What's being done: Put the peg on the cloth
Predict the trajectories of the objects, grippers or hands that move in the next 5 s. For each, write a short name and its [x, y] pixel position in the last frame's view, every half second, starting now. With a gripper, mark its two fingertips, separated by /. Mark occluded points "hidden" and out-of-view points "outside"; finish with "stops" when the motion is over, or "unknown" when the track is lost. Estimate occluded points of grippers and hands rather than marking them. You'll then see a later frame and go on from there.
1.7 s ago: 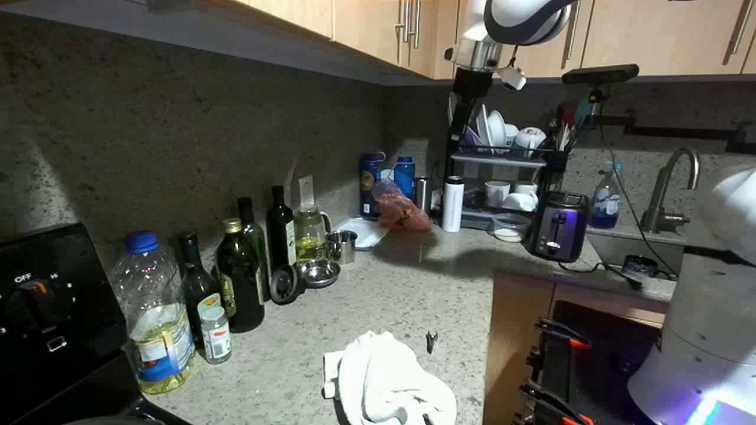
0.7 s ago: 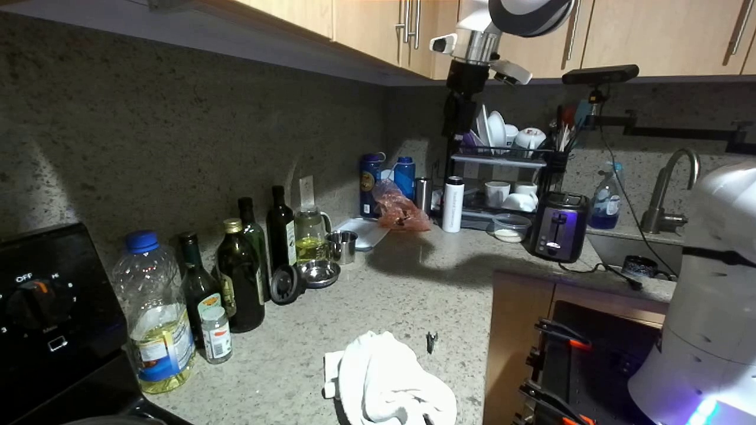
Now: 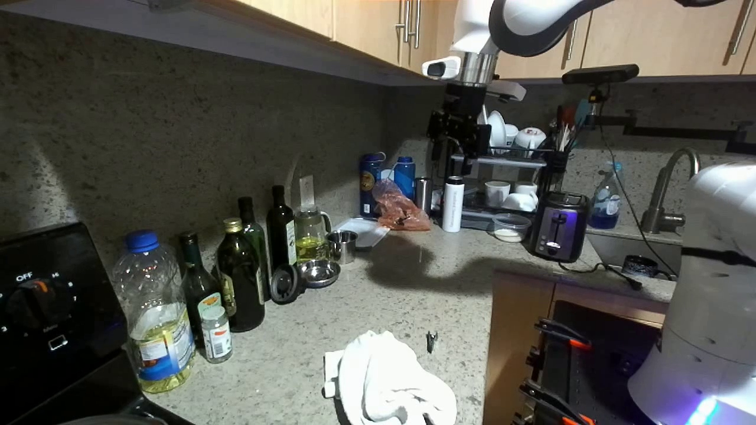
gripper: [435, 160]/[463, 174] [430, 171]/[462, 183] [428, 178]/[462, 190] [424, 202]/[462, 211] [412, 238]/[453, 244] [409, 264]/[451, 269] [410, 268]/[452, 273] [415, 282]/[456, 286] [423, 305]/[465, 308] [423, 321]/[464, 323] [413, 326]/[454, 332]

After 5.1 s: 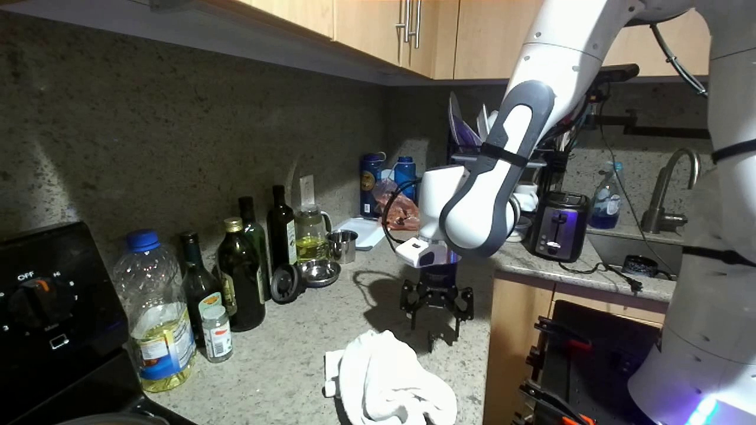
dark teal peg: [431, 341] [431, 341] [435, 342] [435, 342] [435, 342] [434, 342] [433, 341] [434, 341] [437, 341] [444, 342] [450, 341]
gripper: [415, 326]/[455, 332] [426, 331]/[452, 335] [433, 335]/[448, 337] [429, 336]/[452, 340] [427, 335]/[452, 342] [433, 337]/[440, 340] [434, 337]/[440, 340] [434, 336]/[439, 339] [436, 339]/[442, 342] [443, 346]/[450, 347] [450, 337]/[457, 337]

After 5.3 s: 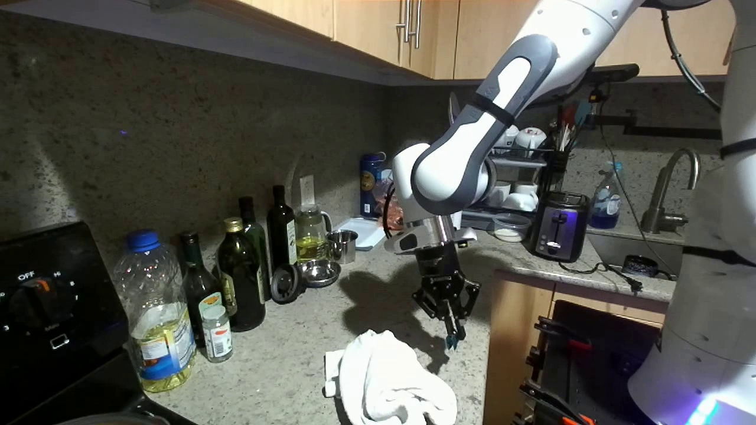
dark teal peg: [454, 339] [449, 348] [446, 354] [444, 360] [440, 364] [438, 363] [446, 360] [446, 359] [439, 360] stops
gripper: [453, 337]/[460, 337] [448, 348]/[456, 348] [445, 357]/[452, 357] [445, 363]/[452, 363] [442, 366]/[449, 366] [436, 363]/[443, 363] [448, 360]/[455, 358] [449, 359]/[455, 357] [441, 360]/[447, 358] stops

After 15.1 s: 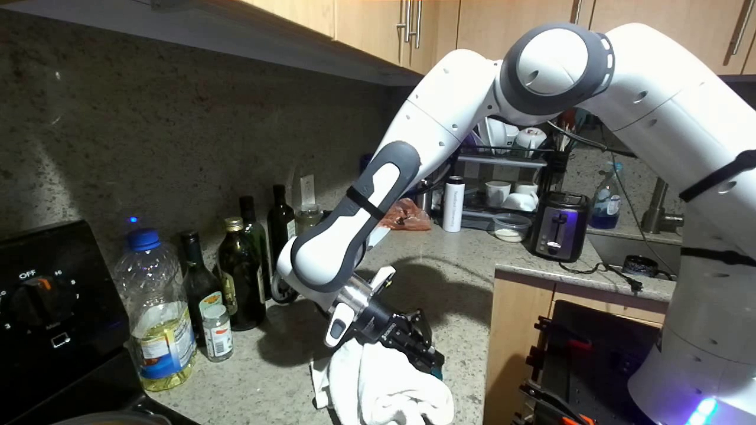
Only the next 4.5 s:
gripper: [437, 368]/[442, 363] [434, 370]/[439, 365] [433, 369]/[438, 365] [436, 368]/[441, 363] [438, 367]/[443, 362] [438, 368]/[442, 363] [439, 375]/[443, 370] [428, 371]/[432, 367] [418, 374]/[435, 358] [402, 363]/[428, 341]

